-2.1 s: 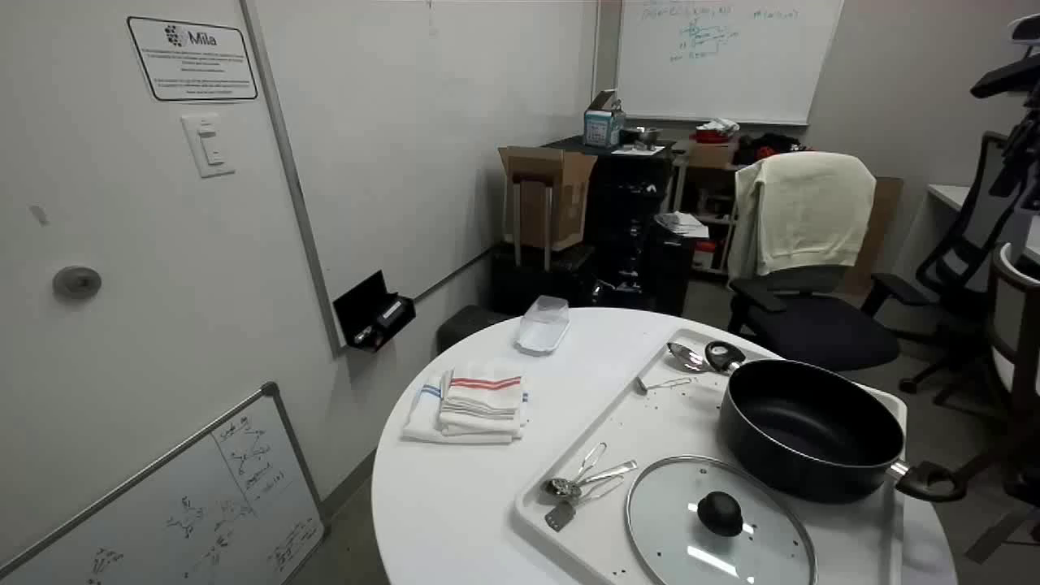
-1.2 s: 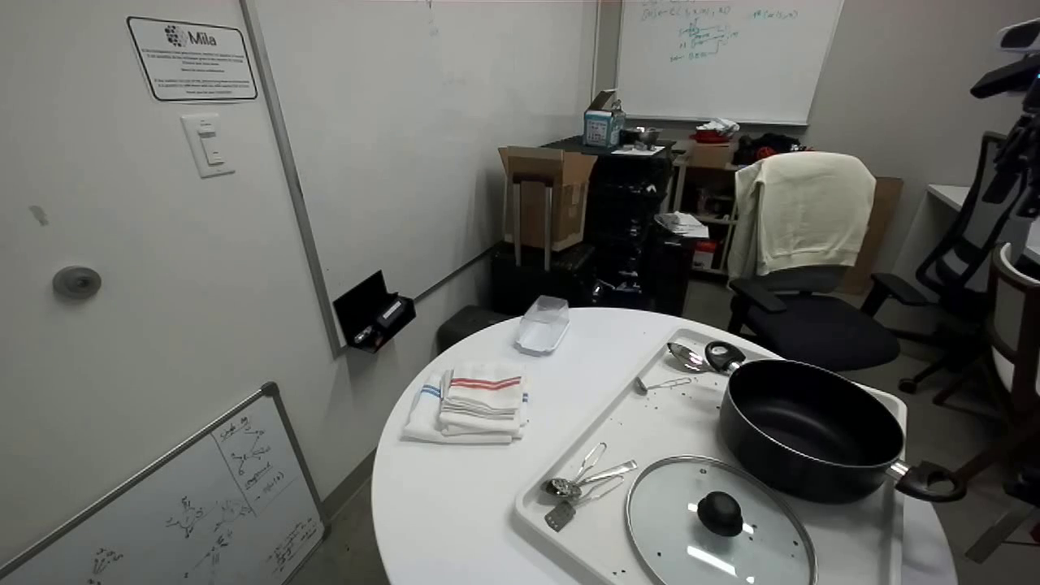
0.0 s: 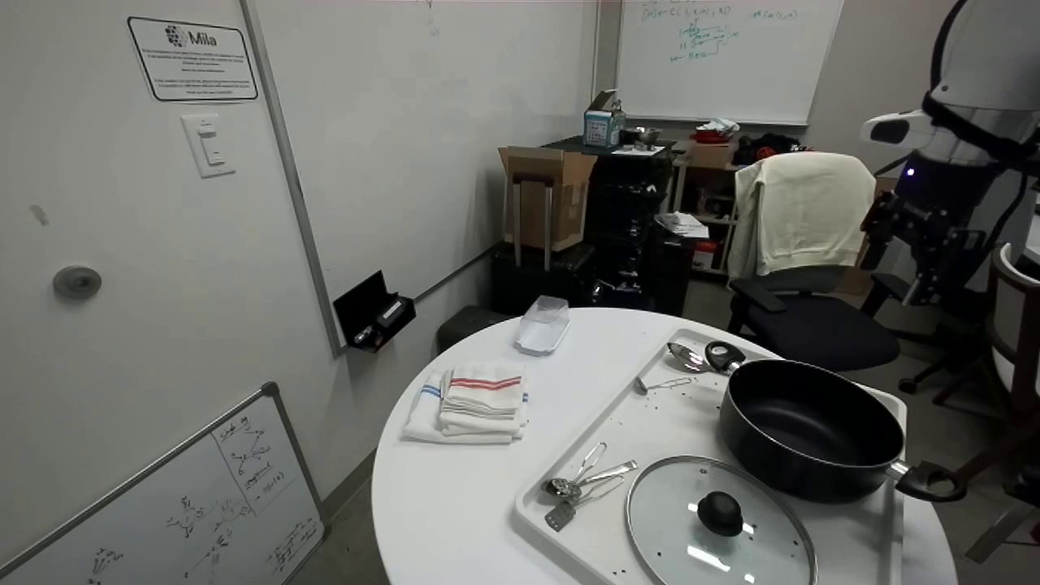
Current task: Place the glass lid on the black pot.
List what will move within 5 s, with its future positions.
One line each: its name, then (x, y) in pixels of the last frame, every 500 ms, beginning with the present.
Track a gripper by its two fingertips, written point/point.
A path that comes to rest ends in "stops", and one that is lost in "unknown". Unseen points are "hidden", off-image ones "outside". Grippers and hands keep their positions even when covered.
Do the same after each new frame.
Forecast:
gripper: (866, 268)/(906, 304) (823, 317)/(876, 357) (793, 370)/(856, 410) (751, 409)/(813, 450) (717, 444)/(776, 487) (698, 468)/(756, 510) (695, 482)/(754, 523) (703, 494)/(736, 518) (703, 495)/(734, 516) (700, 495)/(731, 517) (699, 477)/(731, 500)

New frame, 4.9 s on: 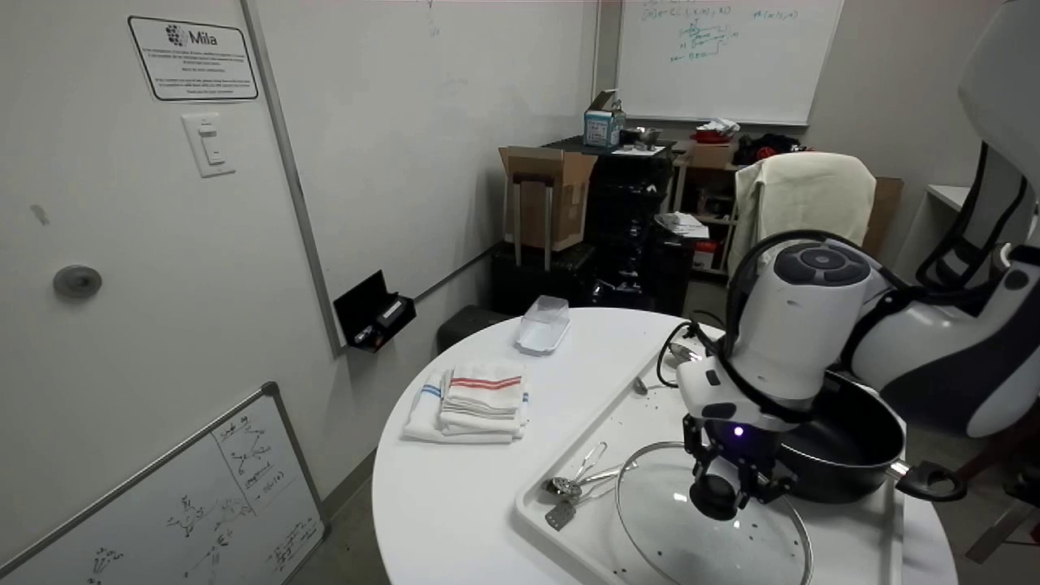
glass lid with black knob: (713, 523) (712, 498) (722, 475) (742, 444) (770, 410) (795, 393) (811, 390) (819, 396) (826, 402) stops
gripper: (699, 480)/(731, 502) (696, 452)/(729, 474) (706, 430)/(739, 452) (726, 402)/(758, 422) (755, 372)/(785, 390) (782, 358)/(810, 375) (803, 356)/(830, 373) (811, 359)/(839, 377) (817, 367)/(845, 385) stops

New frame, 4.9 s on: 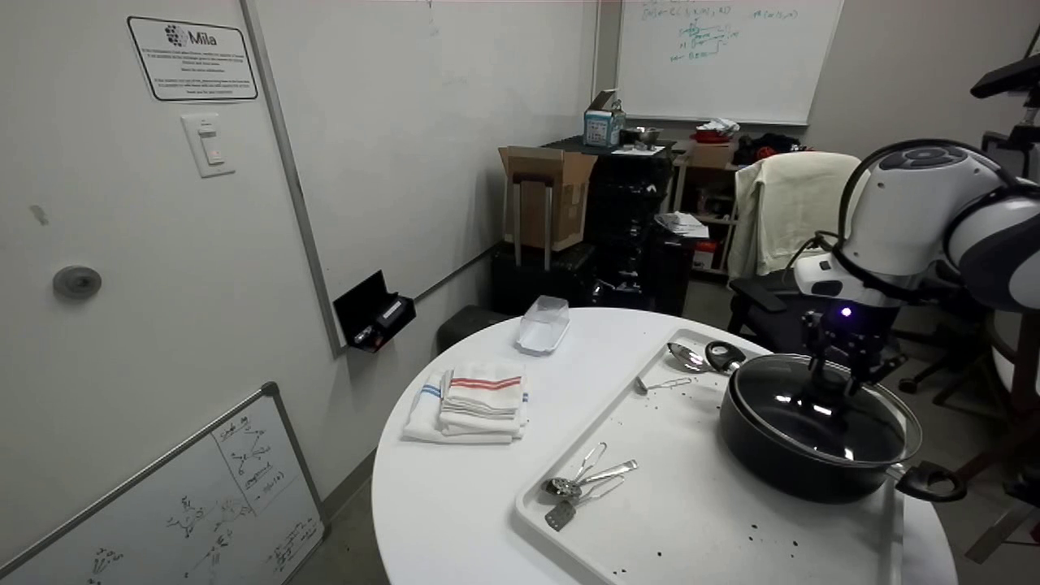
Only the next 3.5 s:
gripper: (815, 375)/(843, 393) (810, 374)/(837, 392) (806, 376)/(833, 393) (805, 376)/(833, 393) (804, 378)/(831, 396) (799, 376)/(830, 398) (784, 360)/(834, 395) (785, 350)/(835, 386)

